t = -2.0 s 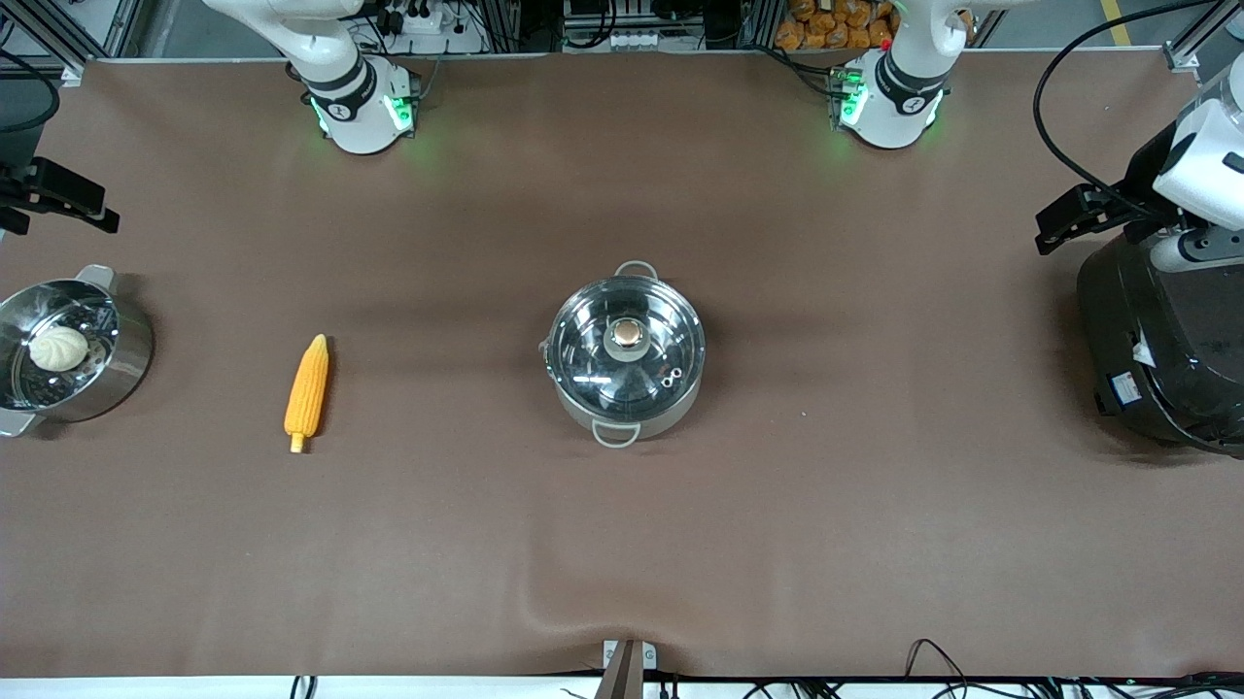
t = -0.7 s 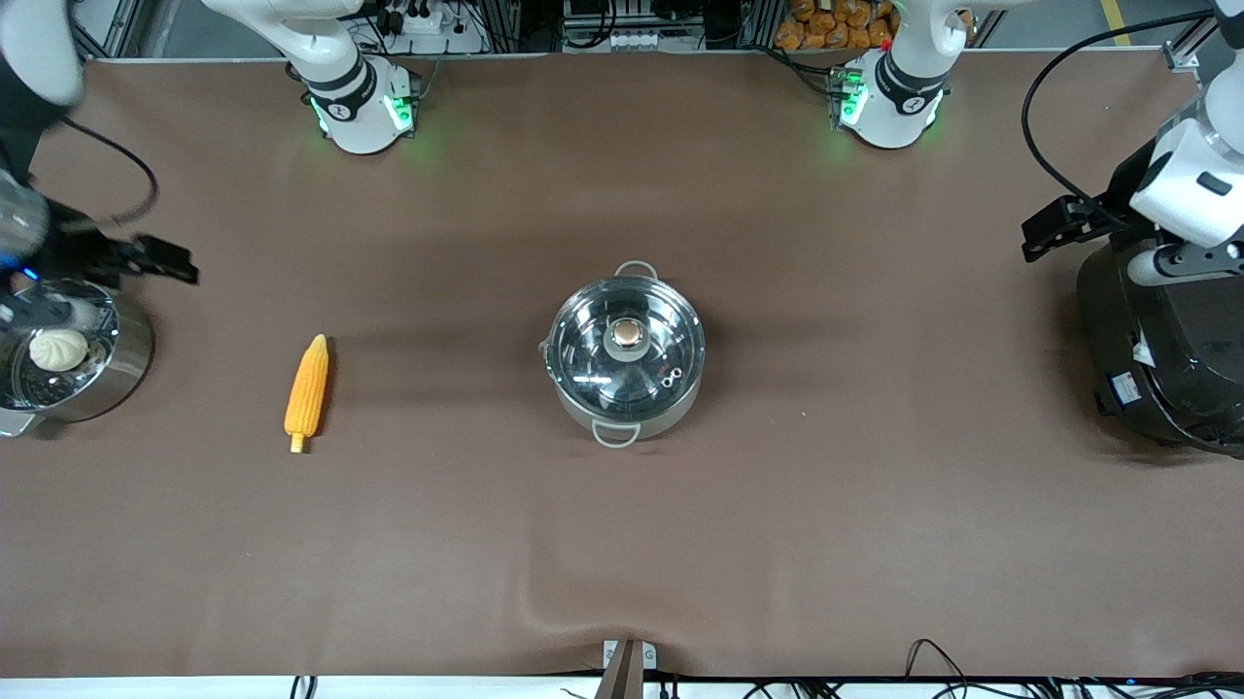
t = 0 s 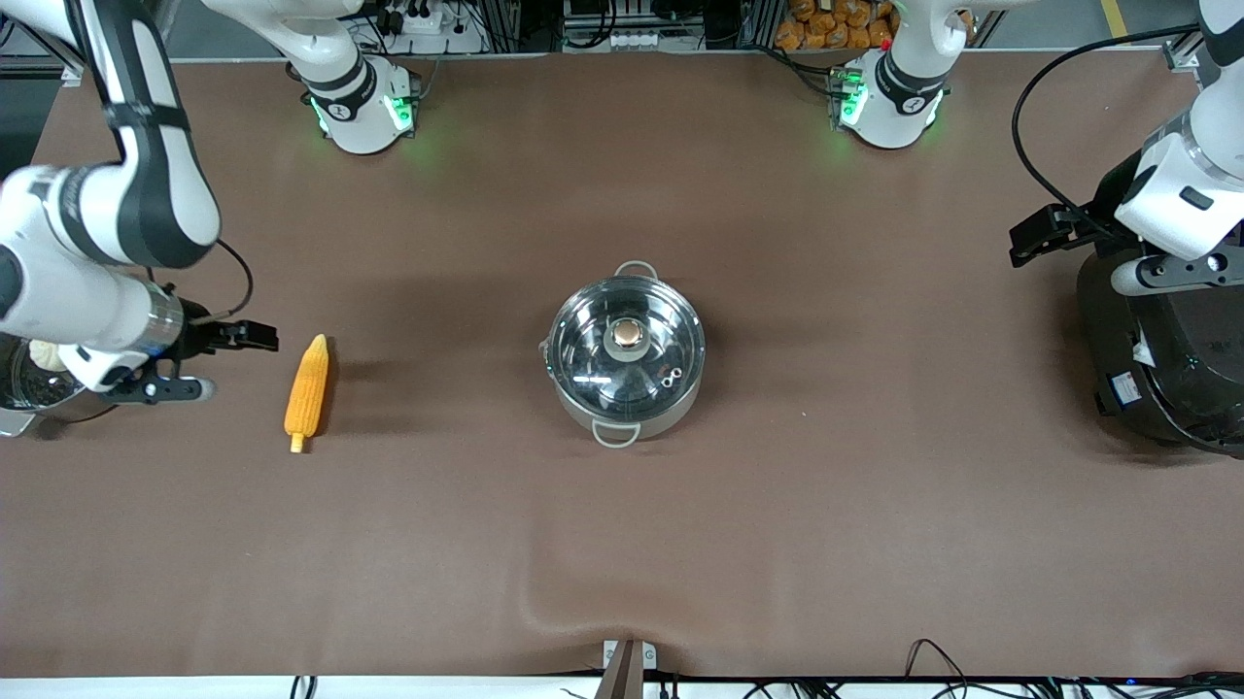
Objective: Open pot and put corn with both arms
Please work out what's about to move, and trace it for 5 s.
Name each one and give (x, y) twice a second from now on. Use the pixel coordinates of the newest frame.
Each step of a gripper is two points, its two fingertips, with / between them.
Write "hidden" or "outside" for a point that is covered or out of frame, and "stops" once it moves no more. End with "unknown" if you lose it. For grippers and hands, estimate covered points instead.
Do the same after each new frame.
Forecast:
yellow corn cob: (307, 390) (307, 390) (307, 390) (307, 390) (307, 390) (305, 391) (302, 392) (310, 382) (322, 367) (340, 356) (362, 347)
robot's left gripper: (1016, 261)/(1094, 253) (1015, 261)/(1093, 253) (1014, 262)/(1092, 253) (939, 283)/(1015, 281) (769, 313)/(838, 307) (668, 335)/(730, 323) (634, 344)/(694, 333) (612, 346)/(670, 337) (605, 346)/(662, 338) (610, 345)/(652, 340) (611, 345)/(642, 341)
robot's right gripper: (215, 348)/(273, 346) (243, 376)/(296, 375) (272, 383)/(322, 382) (288, 392)/(336, 390) (287, 393)/(335, 391) (296, 396)/(327, 393) (296, 399)/(319, 396) (299, 387)/(319, 385) (311, 373)/(331, 372) (342, 355)/(362, 351) (359, 346)/(379, 342)

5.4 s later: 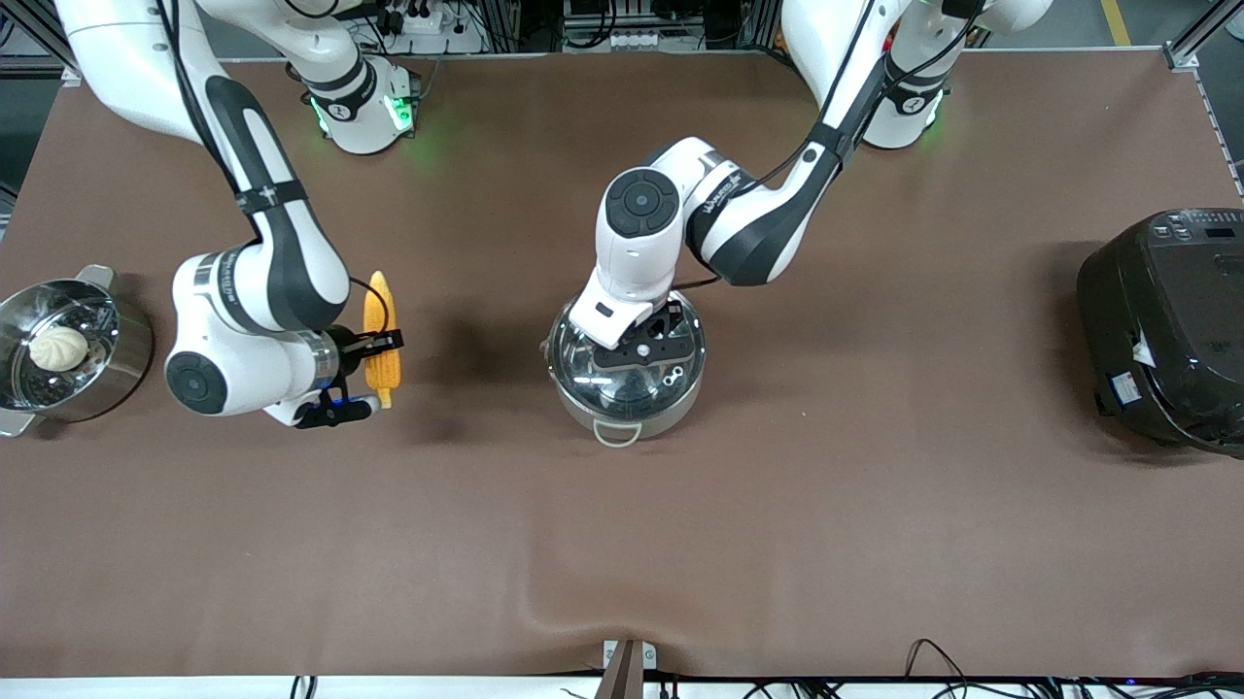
yellow corn cob: (381, 340) (446, 320) (535, 297) (584, 324) (613, 340) (624, 343) (624, 347) (623, 354) stops
glass pot lid with knob: (626, 346) (651, 339) (751, 352) (841, 367) (900, 381) (897, 387) (890, 381) (886, 376) stops
robot's left gripper: (612, 344)/(641, 340) (633, 322)/(665, 316) (735, 346)/(768, 337) (849, 376)/(885, 371) (899, 387)/(932, 384) (901, 393)/(930, 390) (888, 382)/(915, 379) (885, 376)/(912, 374) (878, 374)/(905, 371) (873, 374)/(905, 370) (870, 383)/(923, 378)
robot's right gripper: (377, 342)/(397, 338) (441, 323)/(463, 323) (530, 298)/(553, 302) (590, 325)/(613, 327) (608, 341)/(630, 341) (620, 345)/(641, 342) (620, 350)/(641, 347) (603, 352)/(654, 344) (586, 353)/(638, 347) (497, 377)/(552, 374) (374, 412)/(430, 410)

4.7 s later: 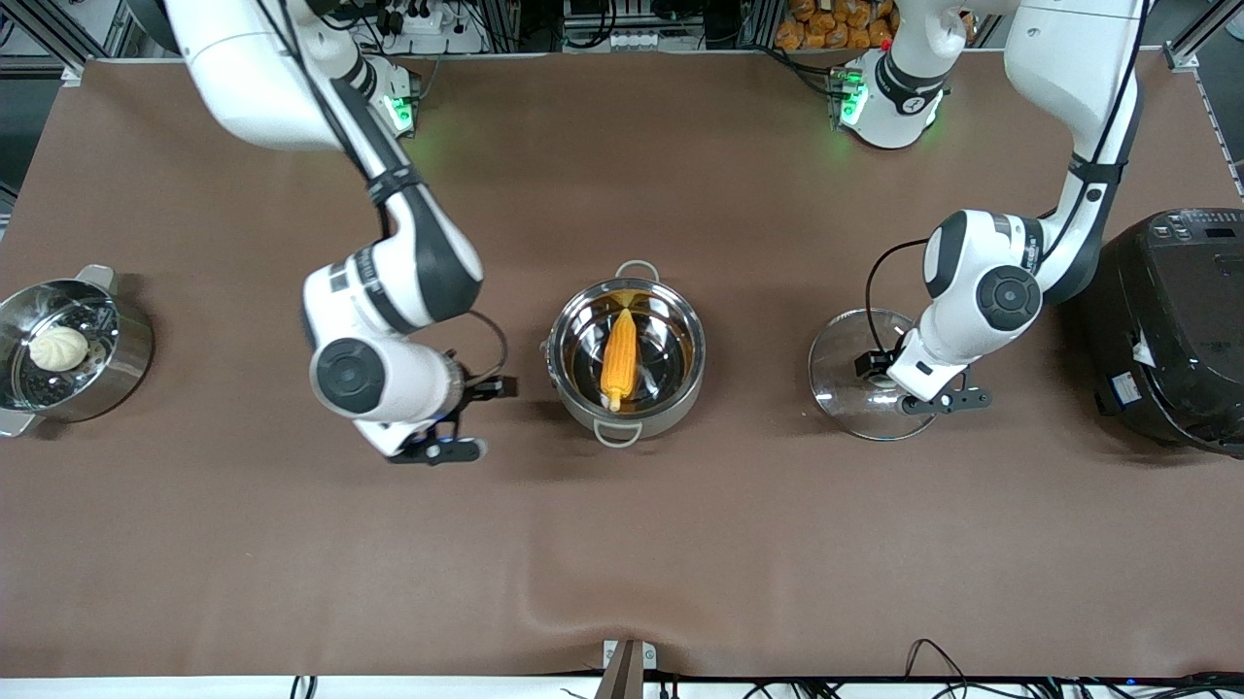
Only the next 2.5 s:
robot's left gripper: (867, 376)/(914, 371) (898, 388)/(955, 381) (1009, 317)/(1085, 309) (1023, 250)/(1106, 244) (1036, 252)/(1119, 245) (1027, 257)/(1109, 251)
robot's right gripper: (447, 394)/(504, 391) (303, 408)/(359, 408) (212, 346)/(275, 342) (142, 284)/(215, 278) (98, 276)/(173, 273) (87, 268)/(162, 269)

